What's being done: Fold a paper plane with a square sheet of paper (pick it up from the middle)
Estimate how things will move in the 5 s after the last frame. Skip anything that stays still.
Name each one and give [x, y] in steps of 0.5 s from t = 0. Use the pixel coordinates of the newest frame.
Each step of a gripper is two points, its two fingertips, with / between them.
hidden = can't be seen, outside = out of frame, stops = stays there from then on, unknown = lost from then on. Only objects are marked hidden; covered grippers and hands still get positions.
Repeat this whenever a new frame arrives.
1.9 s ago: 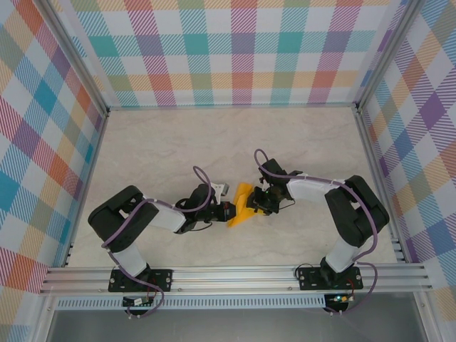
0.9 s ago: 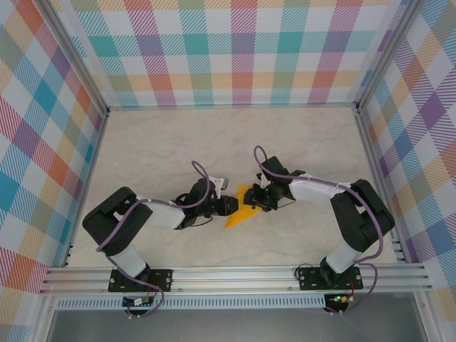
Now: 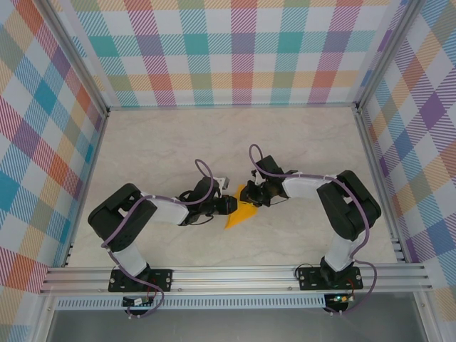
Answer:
robot's left gripper: [233, 203]/[237, 203] [230, 204]/[233, 204] [235, 209]/[238, 209] [234, 210]/[235, 210] [233, 209]/[233, 209] [233, 209]/[233, 209] [236, 211]/[237, 211] [234, 216]/[235, 216] stops

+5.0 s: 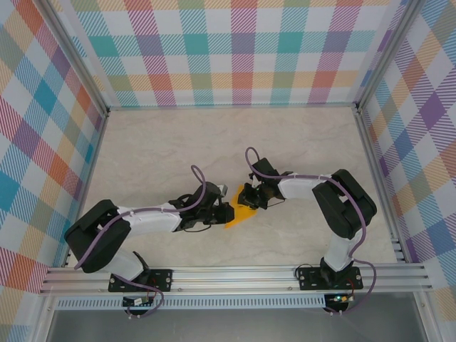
robot's left gripper: [233, 215]/[234, 215] [230, 222]/[231, 222] stops
robot's right gripper: [239, 204]/[241, 205] [239, 204]/[241, 205] [239, 204]/[241, 205] [239, 204]/[241, 205] [239, 204]/[241, 205] [239, 204]/[241, 205] [239, 204]/[241, 205] [235, 200]/[237, 201] [229, 211]/[231, 212] [231, 214]/[232, 214] [240, 209]/[241, 210]

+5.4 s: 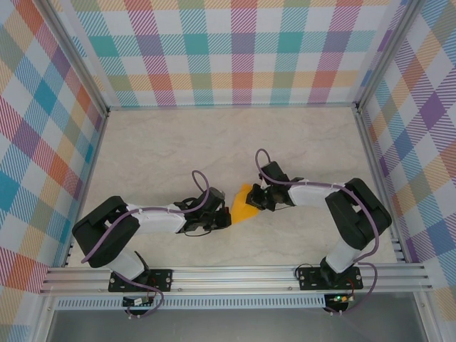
robot's right gripper: [247, 203]/[248, 204] [234, 211]/[235, 211] [243, 201]/[244, 201] [260, 193]/[261, 194] [240, 203]/[241, 203] [243, 199]/[244, 199] [262, 189]/[263, 189] [256, 185]/[258, 185] [246, 199]/[247, 199] [252, 191]/[255, 193] [234, 207]/[236, 207]

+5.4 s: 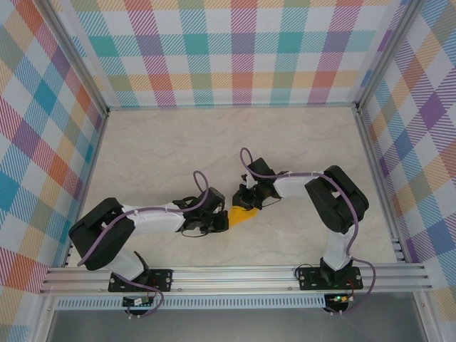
orange folded paper: [243, 205] [243, 205] [243, 205] [243, 205] [240, 197] [234, 183] [230, 178] [227, 180] [211, 180] [203, 187] [204, 190]
robot's left gripper: [227, 227]/[227, 227] [220, 231]/[220, 231] [206, 216]/[217, 213] [200, 211]/[216, 205] [204, 209]/[220, 200] [220, 195]/[230, 184] [226, 181]/[227, 178] [221, 182]/[221, 181] [195, 176]/[195, 176] [203, 186]/[204, 186] [214, 186]/[229, 187]
robot's right gripper: [233, 206]/[234, 207] [232, 205]/[234, 206] [246, 194]/[254, 199] [244, 196]/[251, 200] [238, 192]/[239, 192] [234, 168]/[234, 169] [232, 167]/[233, 168] [235, 169]/[239, 176] [249, 172]/[264, 180] [261, 180]/[278, 188] [265, 182]/[282, 190]

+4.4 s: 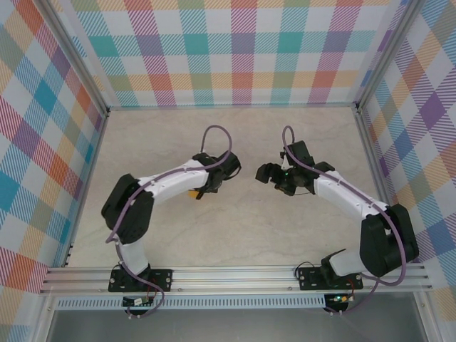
orange folded paper: [202, 184] [205, 190] [204, 189] [207, 191] [218, 198] [227, 204] [227, 204] [228, 204] [228, 203] stops
robot's left gripper: [197, 182]/[197, 182] [212, 190]/[224, 192] [186, 180]/[207, 175] [161, 202]/[181, 191] [166, 202]/[185, 191] [175, 202]/[193, 190] [185, 203]/[202, 191] [195, 207]/[211, 195] [210, 214]/[220, 205] [219, 215]/[224, 210] [224, 208]/[224, 208]
robot's right gripper: [258, 178]/[275, 186] [265, 182]/[283, 190] [237, 191]/[254, 194] [199, 195]/[211, 196] [205, 201]/[216, 201] [224, 207]/[235, 206] [224, 206]/[234, 207] [229, 205]/[239, 207] [232, 203]/[240, 207] [233, 203]/[240, 207] [234, 199]/[245, 202]

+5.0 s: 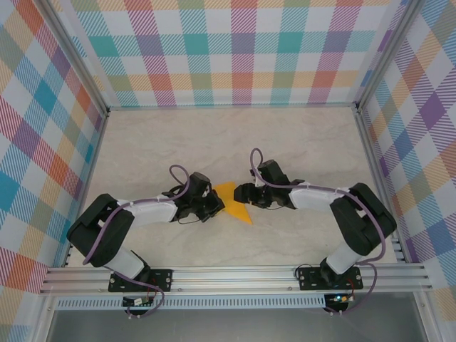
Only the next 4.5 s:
orange folded paper: [231, 201] [232, 197] [232, 196] [232, 195] [234, 195] [235, 194] [237, 194] [239, 194] [240, 195] [242, 196]
robot's left gripper: [224, 208]/[224, 208] [226, 202]/[226, 202] [227, 199]/[227, 199] [227, 199]/[227, 199] [224, 200]/[226, 198] [203, 190]/[216, 180] [205, 196]/[218, 187] [216, 196]/[227, 189] [224, 196]/[232, 191] [232, 193]/[238, 189]
robot's right gripper: [234, 198]/[246, 201] [243, 202]/[258, 195] [235, 212]/[243, 202] [229, 207]/[235, 199] [230, 203]/[231, 201] [234, 200]/[234, 199] [237, 195]/[237, 195] [239, 197]/[239, 197] stops

